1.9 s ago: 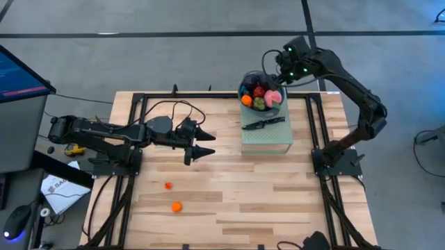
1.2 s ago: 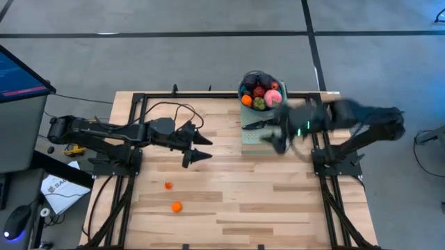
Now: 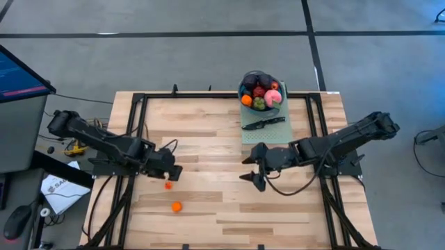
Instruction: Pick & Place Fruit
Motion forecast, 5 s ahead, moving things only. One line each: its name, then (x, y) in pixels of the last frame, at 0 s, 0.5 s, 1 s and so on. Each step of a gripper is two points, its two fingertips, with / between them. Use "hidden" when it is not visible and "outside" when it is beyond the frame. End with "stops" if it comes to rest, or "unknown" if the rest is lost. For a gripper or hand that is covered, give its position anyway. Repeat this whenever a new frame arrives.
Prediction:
small red-yellow fruit: (168, 185) (168, 185) (168, 185) hidden hidden hidden hidden (227, 174) hidden hidden hidden
robot's left gripper: (165, 178)/(177, 180) (164, 183)/(174, 184) (167, 186)/(172, 187) (193, 175)/(196, 175) (225, 171)/(228, 172) (225, 172)/(229, 174) (224, 174)/(230, 177) (208, 157)/(213, 161) (186, 155)/(190, 157) stops
robot's right gripper: (239, 177)/(242, 164) (240, 169)/(244, 156) (247, 164)/(250, 151) (280, 172)/(281, 161) (282, 176)/(285, 164) (275, 182)/(280, 170) (256, 193)/(259, 179) (229, 186)/(234, 174) (224, 177)/(229, 168) (226, 177)/(228, 173) (228, 172)/(228, 172)

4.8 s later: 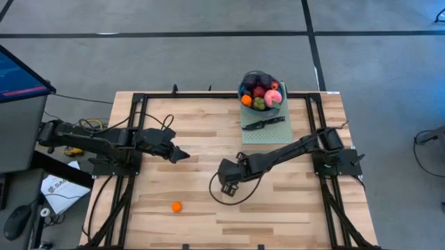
small red-yellow fruit: hidden hidden hidden (204, 200) (203, 200) (203, 200) (203, 200) (212, 191) (233, 167) (268, 114) hidden
robot's left gripper: (187, 154)/(190, 156) (187, 154)/(190, 155) (188, 153)/(190, 155) (188, 153)/(190, 155) (186, 164)/(188, 166) (184, 171)/(185, 174) (183, 172)/(184, 175) (183, 172)/(185, 175) (185, 172)/(185, 175) stops
robot's right gripper: (227, 175)/(228, 175) (232, 172)/(232, 171) (236, 189)/(236, 176) (227, 188)/(227, 177) (213, 197)/(210, 183) (208, 202)/(202, 190) (205, 203)/(199, 195) (208, 198)/(207, 193) (230, 172)/(231, 167) (266, 119)/(268, 113) (268, 110)/(270, 101)

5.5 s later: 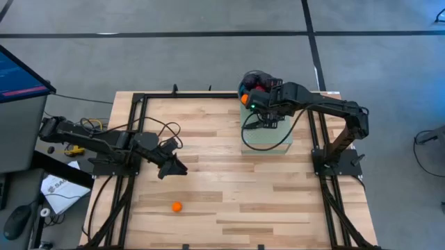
orange tangerine: (177, 206) (177, 206) (177, 206) (177, 206) (177, 206) (177, 206) (177, 205) (184, 201) (202, 193) (220, 185) (230, 181)
robot's left gripper: (187, 170)/(187, 174) (188, 170)/(187, 174) (190, 169)/(188, 173) (179, 184)/(177, 189) (169, 204)/(171, 211) (177, 198)/(175, 213) (179, 198)/(178, 211) (176, 200)/(175, 207) (204, 182)/(204, 188) (232, 179)/(232, 185) (227, 179)/(227, 186)
robot's right gripper: (266, 108)/(268, 95) (260, 118)/(267, 106) (253, 179)/(260, 167) (242, 180)/(243, 175) (235, 160)/(236, 156) (235, 167)/(236, 163) (235, 168)/(236, 164) (247, 163)/(247, 159) (269, 175)/(269, 171) (274, 189)/(276, 185) (267, 190)/(269, 186)

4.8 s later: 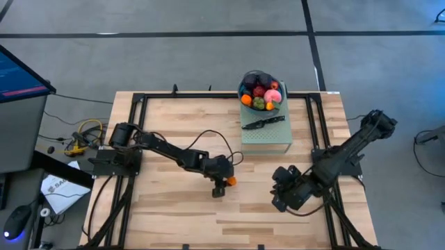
orange tangerine: (231, 181) (230, 183) (230, 184) hidden hidden hidden (249, 117) (266, 90) hidden hidden (264, 92)
robot's left gripper: (231, 179)/(231, 185) (227, 178)/(227, 187) (213, 171)/(213, 182) (190, 161)/(193, 169) (184, 161)/(187, 167) (185, 161)/(187, 167) (186, 161)/(188, 166) (187, 159)/(189, 164) stops
robot's right gripper: (271, 192)/(273, 188) (258, 190)/(260, 186) (235, 191)/(235, 185) (227, 191)/(225, 179) (230, 191)/(228, 180) (229, 188)/(229, 182) (237, 146)/(239, 139) (266, 85)/(272, 83) (260, 89)/(268, 87) (267, 89)/(276, 86) (286, 133)/(285, 127)

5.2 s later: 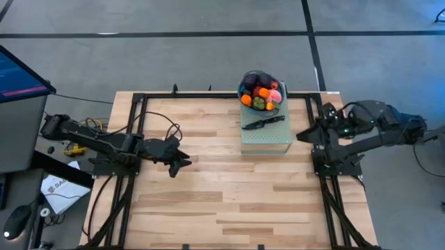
robot's left gripper: (190, 157)/(192, 162) (190, 156)/(192, 161) (191, 156)/(193, 161) (191, 155)/(193, 160) (192, 149)/(194, 154) (191, 145)/(193, 149) (172, 132)/(172, 141) (171, 138)/(171, 146) (175, 144)/(175, 151) stops
robot's right gripper: (295, 138)/(294, 136) (287, 143)/(286, 137) (290, 145)/(289, 139) (283, 147)/(282, 142) (278, 150)/(278, 145) stops

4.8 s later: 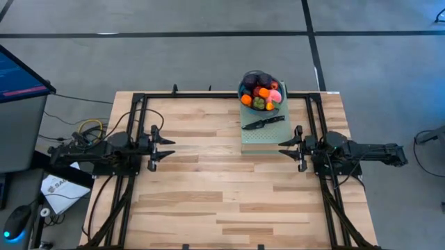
robot's right gripper: (278, 150)/(278, 145) (278, 150)/(278, 145) (278, 150)/(278, 145) (278, 150)/(278, 145) (278, 150)/(278, 145) (278, 150)/(278, 145) (279, 152)/(279, 151) stops

